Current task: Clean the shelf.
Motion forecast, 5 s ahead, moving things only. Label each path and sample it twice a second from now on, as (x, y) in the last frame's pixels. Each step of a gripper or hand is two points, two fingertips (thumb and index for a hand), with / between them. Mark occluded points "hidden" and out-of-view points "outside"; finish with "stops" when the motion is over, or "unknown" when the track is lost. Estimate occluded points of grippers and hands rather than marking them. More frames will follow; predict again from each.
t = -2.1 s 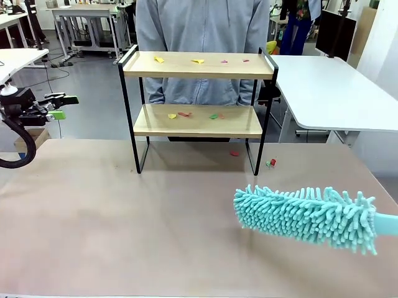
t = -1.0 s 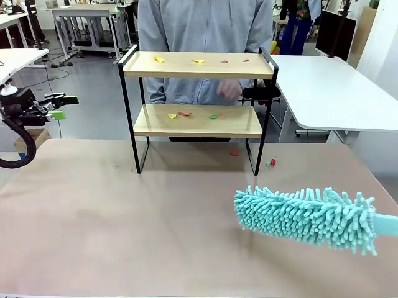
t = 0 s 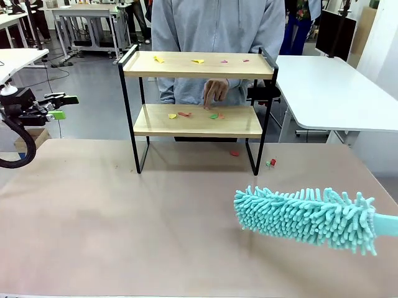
turquoise microfiber duster: (321, 220) (321, 220) (311, 209) (257, 167) (200, 131) (188, 121) (181, 120) (165, 115) (162, 109) (158, 106) (151, 105)
hand on the right: (203, 99)/(206, 109) (204, 101)/(207, 109) (204, 101)/(207, 109) (205, 97)/(209, 104) (212, 81)/(216, 84) outside outside outside outside outside outside
robot's right gripper: outside outside outside (339, 185)/(337, 187) (253, 151)/(248, 152) (231, 145)/(226, 145) (227, 145)/(222, 145) (189, 136)/(184, 136) (168, 130)/(162, 130) (157, 121)/(152, 121) (138, 124)/(133, 124)

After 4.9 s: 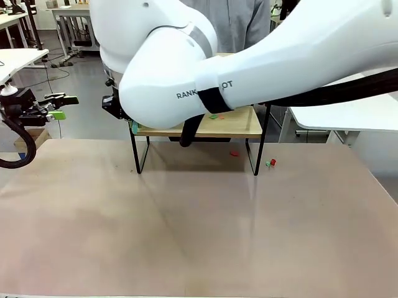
turquoise microfiber duster: (150, 104) (151, 109) (154, 113) (168, 112) (194, 115) (226, 115) (249, 115) (233, 117) (217, 119) (210, 129) (239, 172)
green paper scrap: (213, 116) (213, 116) (213, 116) hidden hidden hidden (261, 168) stops
orange paper scrap: (221, 116) (221, 116) (221, 116) hidden hidden hidden (264, 153) stops
robot's right gripper: (139, 124)/(134, 124) (140, 132)/(135, 132) (141, 136)/(136, 136) (153, 133)/(149, 133) (190, 141)/(186, 140) (235, 145)/(230, 144) (256, 140)/(251, 139) (248, 136)/(243, 135) (230, 123)/(225, 122) (251, 148)/(247, 147) (294, 174)/(292, 174)

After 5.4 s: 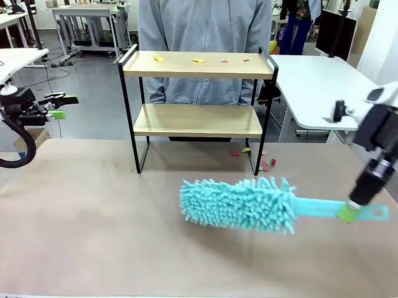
turquoise microfiber duster: (261, 206) (286, 209) (284, 213) (284, 213) (284, 213) (284, 213) (284, 212) (284, 211) (260, 185) (199, 127) (151, 68)
hand on the left: outside outside outside outside (212, 43)/(210, 50) (231, 38)/(232, 41) (239, 45)/(232, 55) (238, 46)/(232, 55) (237, 46)/(232, 55) (235, 47)/(232, 55) (233, 48)/(229, 55)
robot's right gripper: (343, 217)/(341, 218) (376, 226)/(375, 227) (375, 228)/(374, 230) (375, 228)/(374, 230) (375, 228)/(374, 230) (375, 228)/(374, 230) (375, 228)/(374, 230) (375, 228)/(374, 230) (355, 205)/(354, 206) (269, 146)/(266, 147) (201, 94)/(196, 94)

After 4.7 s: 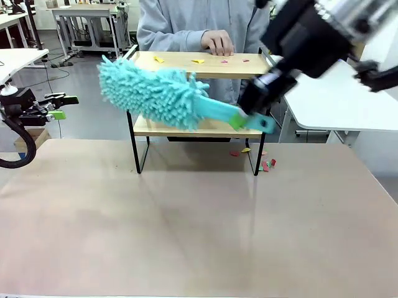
turquoise microfiber duster: (169, 99) (149, 63) (132, 41) (126, 22) (135, 20) (143, 29) (148, 37) (151, 45) (154, 53) (175, 51) (217, 53)
pink paper scrap: (225, 61) hidden (225, 61) (225, 61) (225, 61) (225, 61) (225, 61) (225, 61) (225, 61) (225, 61) (239, 62)
robot's right gripper: (236, 123)/(232, 124) (201, 90)/(196, 91) (196, 85)/(190, 86) (164, 32)/(157, 32) (152, 38)/(146, 38) (156, 42)/(150, 42) (158, 57)/(152, 57) (162, 69)/(156, 69) (161, 71)/(156, 70) (184, 67)/(179, 66) (225, 71)/(219, 70)

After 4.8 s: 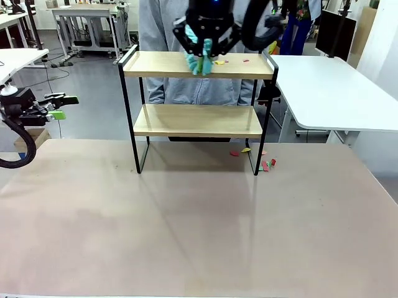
turquoise microfiber duster: (199, 52) (240, 53) (264, 48) (270, 39) (272, 32) (275, 26) (289, 35) (279, 109) (292, 181) (302, 223) (305, 233)
yellow paper scrap: hidden hidden hidden hidden hidden (261, 84) (233, 126) stops
yellow paper scrap: (219, 62) hidden (274, 152) (268, 189) (264, 216) (264, 216) (264, 216) (264, 216) (264, 216) hidden hidden
pink paper scrap: (226, 61) (252, 63) hidden hidden (267, 65) (267, 65) hidden hidden (267, 65) stops
pink paper scrap: (246, 60) hidden hidden hidden hidden (241, 165) (241, 165) (241, 165) hidden (241, 165) (241, 165)
robot's right gripper: (207, 69)/(202, 69) (254, 75)/(248, 74) (287, 66)/(280, 66) (284, 68)/(278, 67) (283, 36)/(277, 36) (305, 37)/(298, 37) (358, 47)/(352, 46) outside outside outside outside

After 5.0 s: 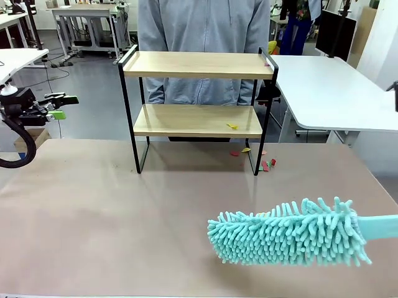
turquoise microfiber duster: (305, 233) (305, 233) (305, 232) (292, 179) (269, 161) (257, 153) (252, 151) stops
robot's left gripper: (65, 116)/(77, 101) (65, 116)/(77, 101) (65, 116)/(78, 101) (74, 125)/(89, 108) (86, 150)/(103, 130) (93, 157)/(112, 140) (93, 157)/(112, 141) (100, 163)/(118, 142) (133, 160)/(146, 138) (155, 170)/(167, 150) (170, 177)/(182, 156)
robot's right gripper: outside outside outside outside (372, 145)/(375, 149) (342, 140)/(346, 143) stops

